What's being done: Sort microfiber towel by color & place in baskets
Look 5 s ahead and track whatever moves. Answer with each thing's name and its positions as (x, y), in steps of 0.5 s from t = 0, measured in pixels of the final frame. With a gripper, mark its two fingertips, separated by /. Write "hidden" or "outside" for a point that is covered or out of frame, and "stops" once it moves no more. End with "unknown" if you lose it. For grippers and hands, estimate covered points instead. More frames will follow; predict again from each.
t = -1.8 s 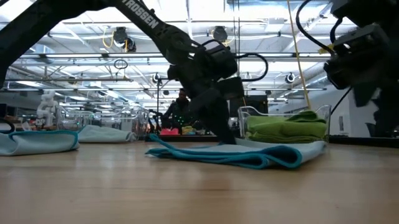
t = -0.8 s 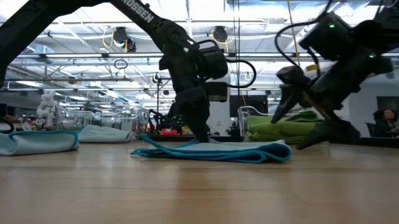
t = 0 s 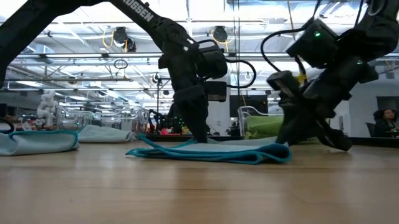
light blue towel with teal trim: (213, 152) (214, 152) (216, 152) (213, 152) (212, 152) (214, 152) (212, 152) (209, 152) (207, 152) (219, 139) (231, 125)
robot's left gripper: (203, 145)/(203, 144) (205, 143)/(205, 143) (205, 143)/(205, 142) (205, 142)/(205, 142) (206, 142)/(206, 142) (207, 142)/(207, 142) (207, 142)/(207, 142) (209, 141)/(209, 141) (209, 141)/(209, 141) (219, 108)/(219, 108) (223, 84)/(223, 84)
robot's right gripper: (279, 152)/(281, 153) (278, 140)/(296, 158) (272, 150)/(282, 159) (275, 146)/(282, 153) (277, 144)/(290, 159) (273, 134)/(288, 151) (276, 141)/(286, 157) (292, 156)/(300, 167) (301, 170)/(303, 172) (296, 139)/(296, 139) (290, 103)/(290, 104)

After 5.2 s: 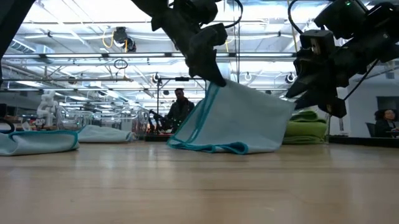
light blue towel with teal trim: (236, 120) (236, 120) (236, 120) (239, 116) (269, 86) (330, 53) (276, 129) (270, 129) (267, 130) (266, 137) (268, 142)
robot's left gripper: (223, 84)/(223, 84) (223, 84)/(224, 84) (224, 84)/(224, 84) (224, 83)/(224, 83) (249, 25)/(249, 24) (256, 28)/(256, 28) (238, 104)/(238, 104) (231, 99)/(231, 99) (231, 95)/(231, 95) (229, 107)/(229, 106) (226, 88)/(231, 78)
robot's right gripper: (287, 99)/(291, 108) (282, 101)/(285, 112) (283, 106)/(283, 118) (274, 112)/(274, 112) (299, 44)/(299, 45) (332, 33)/(332, 33) (298, 109)/(298, 110) (302, 109)/(302, 109) (310, 117)/(310, 118) (316, 110)/(313, 120) (292, 89)/(289, 104)

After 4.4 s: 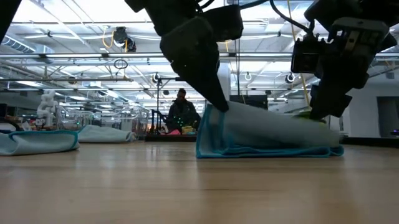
light blue towel with teal trim: (265, 135) (268, 142) (268, 142) (266, 143) (266, 144) (266, 144) (266, 144) (272, 144) (269, 140) (269, 140) (264, 113)
robot's left gripper: (225, 109)/(225, 109) (221, 93)/(225, 84) (236, 122)/(237, 120) (214, 147)/(215, 146) (235, 104)/(239, 100) (230, 112)/(240, 95) (249, 133)/(250, 132) (252, 163)/(254, 162) (251, 164)/(252, 164) (247, 141)/(249, 139) (229, 63)/(237, 47)
robot's right gripper: (315, 112)/(313, 119) (302, 87)/(299, 106) (286, 126)/(286, 128) (285, 147)/(285, 147) (288, 110)/(289, 113) (314, 124)/(322, 135) (315, 135)/(343, 160) (293, 132)/(319, 162) (271, 137)/(287, 159) (278, 141)/(279, 143) (277, 89)/(277, 91)

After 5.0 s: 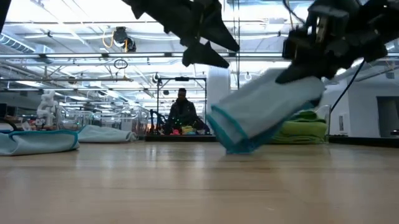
light blue towel with teal trim: (263, 111) (254, 92) (256, 89) (250, 80) (203, 70) (136, 74) (116, 85) (109, 102) (105, 116) (104, 118) (103, 121)
robot's left gripper: (229, 64)/(238, 47) (245, 63)/(248, 42) (246, 77)/(251, 61) (244, 80)/(245, 78) (187, 50)/(187, 49) (125, 63)/(125, 63) (103, 78)/(103, 77) (99, 102)/(99, 102) (99, 107)/(98, 107) (93, 117)/(91, 117) (98, 107)/(94, 111)
robot's right gripper: (276, 85)/(276, 87) (265, 60)/(264, 62) (265, 61)/(264, 62) (263, 61)/(263, 62) (259, 49)/(258, 67) (260, 57)/(262, 80) (264, 62)/(266, 81) (264, 66)/(265, 77) (265, 68)/(265, 75) (271, 63)/(271, 69) (281, 57)/(280, 64)

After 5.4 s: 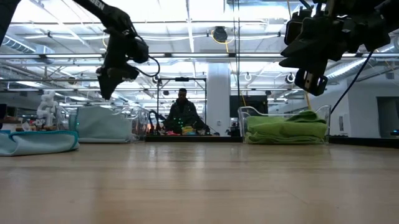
robot's left gripper: (104, 98)/(107, 99) (103, 106)/(104, 106) (112, 125)/(113, 125) (113, 111)/(113, 111) (100, 128)/(100, 128) (101, 117)/(101, 117) (92, 75)/(92, 75) (71, 58)/(77, 53) (66, 93)/(82, 92) (67, 134)/(82, 141) (68, 126)/(77, 132)
robot's right gripper: (282, 56)/(281, 63) (282, 56)/(281, 63) (285, 63)/(284, 70) (285, 64)/(284, 71) (283, 66)/(283, 72) (285, 64)/(285, 71) (286, 64)/(286, 71) (293, 59)/(292, 67) (318, 48)/(315, 57) (332, 45)/(329, 54) (330, 46)/(327, 56)

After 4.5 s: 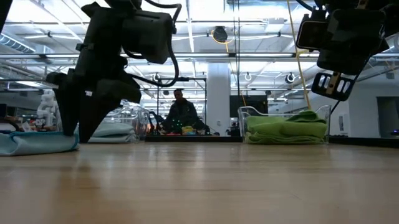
light blue towel with teal trim: (34, 143) (34, 143) (34, 142) (48, 134) (126, 104) (197, 82) (183, 86) (185, 84) (186, 87) (182, 84) (177, 80)
robot's left gripper: (67, 134)/(82, 141) (68, 126)/(77, 132) (63, 139)/(69, 144) (73, 123)/(74, 123) (149, 38)/(150, 38) outside outside outside outside outside outside
robot's right gripper: (332, 45)/(329, 54) (330, 46)/(327, 56) (327, 48)/(325, 57) (331, 45)/(329, 55) (265, 3)/(263, 13) outside outside/(187, 7) (184, 7)/(184, 9) (192, 27)/(192, 27) (193, 23)/(193, 26) outside/(223, 7)

